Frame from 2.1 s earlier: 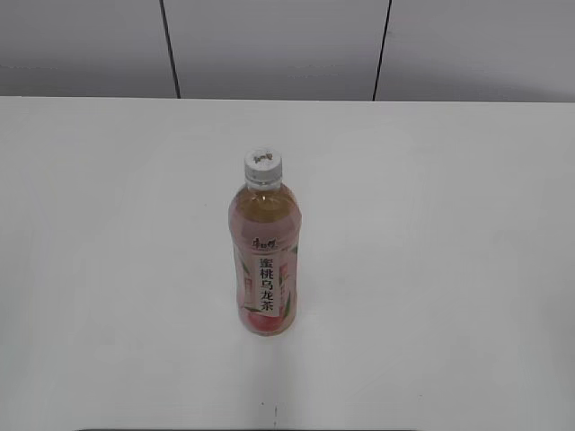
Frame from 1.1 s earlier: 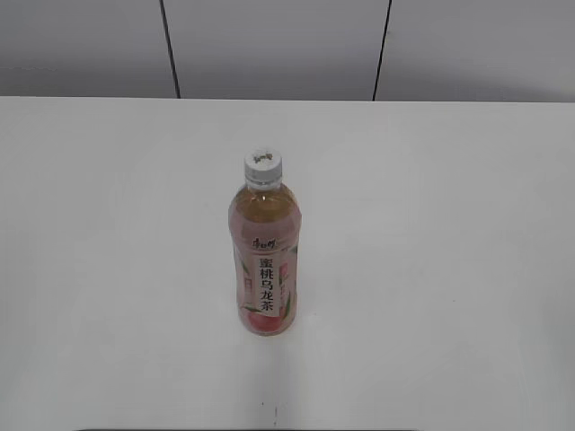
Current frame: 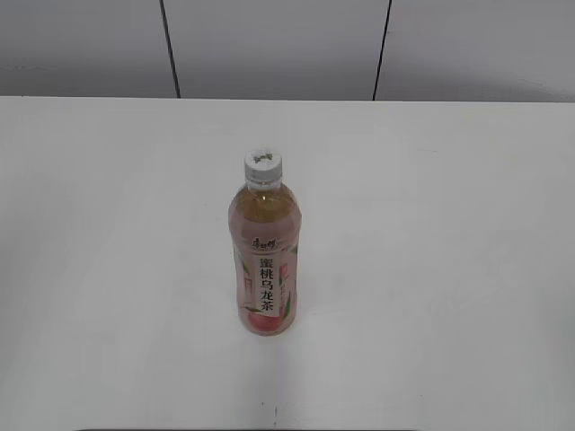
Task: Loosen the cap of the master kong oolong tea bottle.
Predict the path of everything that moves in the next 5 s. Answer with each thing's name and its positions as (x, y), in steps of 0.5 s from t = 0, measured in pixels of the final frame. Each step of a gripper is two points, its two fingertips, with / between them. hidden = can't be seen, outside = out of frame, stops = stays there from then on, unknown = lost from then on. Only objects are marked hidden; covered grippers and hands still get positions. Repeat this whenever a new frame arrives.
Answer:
robot's left gripper: outside outside outside (32, 63)/(55, 67) (101, 94)/(133, 106) (110, 165)/(147, 186) (143, 189)/(172, 223) (156, 195)/(182, 235) (198, 202)/(220, 247) (218, 199)/(240, 241) (255, 199)/(278, 242)

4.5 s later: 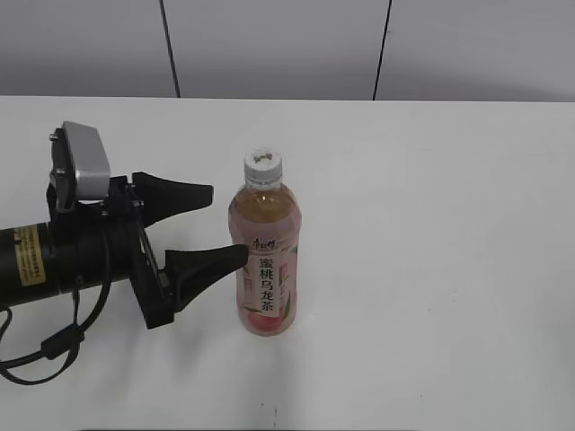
robot's left gripper: (220, 200)/(241, 242) (257, 201)/(279, 244) (279, 196)/(304, 238) (284, 202)/(302, 233) (284, 202)/(302, 233) (284, 202)/(302, 234) stops
robot's right gripper: outside outside outside outside outside outside outside outside (558, 93)/outside (386, 141)/(417, 116) (296, 117)/(334, 97)

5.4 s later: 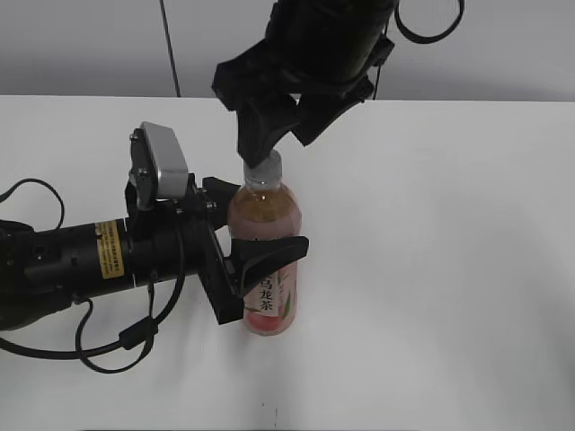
robot's right gripper: (254, 159)/(298, 140) (247, 147)/(293, 126) (242, 164)/(287, 143) (237, 168)/(280, 149) (249, 181)/(276, 168) (253, 186)/(269, 165) (259, 192)/(249, 166) (267, 191)/(238, 171) (277, 178)/(242, 170) (280, 180)/(243, 165) (283, 198)/(233, 152)

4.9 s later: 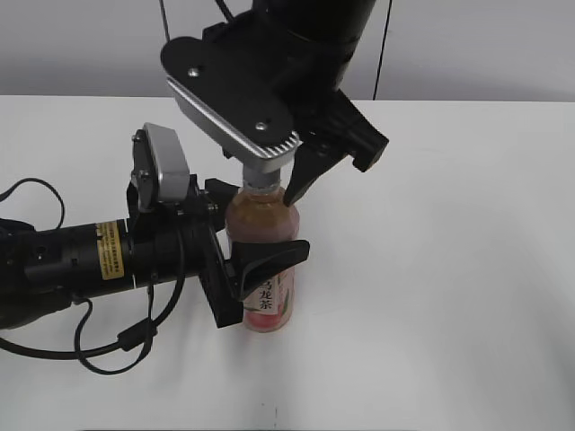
white bottle cap: (261, 168) (261, 168) (261, 168) (261, 168) (262, 168) (262, 169) (262, 170) (260, 172) (260, 171) (260, 167) (283, 148)
robot's right gripper: (289, 194)/(236, 154) (235, 156)/(234, 100) (209, 137)/(257, 104) (226, 159)/(286, 135) (232, 173)/(288, 151) (233, 192)/(279, 172) (250, 190)/(269, 172) (259, 195)/(256, 169) (270, 192)/(244, 169) (275, 181)/(240, 169) (280, 158)/(245, 146)

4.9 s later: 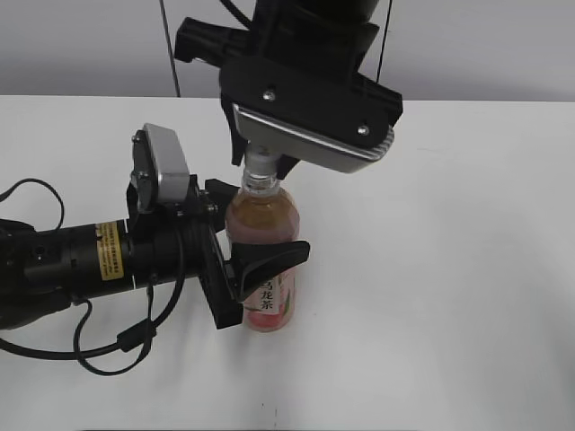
white bottle cap: (262, 157) (350, 120) (436, 181) (432, 243) (422, 265) (419, 277) (416, 287) stops
robot's left gripper: (289, 209)/(306, 243) (289, 209)/(306, 243) (289, 208)/(306, 242) (289, 208)/(306, 242) (288, 207)/(305, 240) (288, 206)/(305, 239) (285, 203)/(307, 243) (284, 202)/(307, 245) (280, 169)/(306, 208) (265, 107)/(296, 143) outside/(232, 28)
robot's right gripper: (275, 167)/(240, 156) (349, 127)/(328, 104) (466, 211)/(464, 192) (435, 278)/(448, 265) (419, 298)/(441, 281) (419, 272)/(457, 258) (482, 277)/(529, 260) outside outside outside outside

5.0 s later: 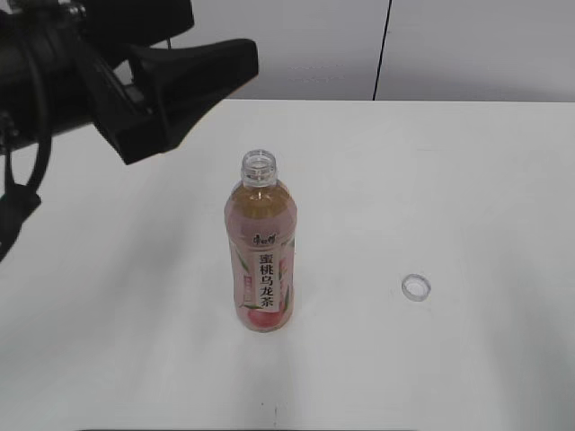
robot's left gripper: (196, 2)/(238, 34) (175, 23)/(218, 74) (120, 65)/(168, 82) (48, 168)/(101, 163) outside outside outside outside outside stops

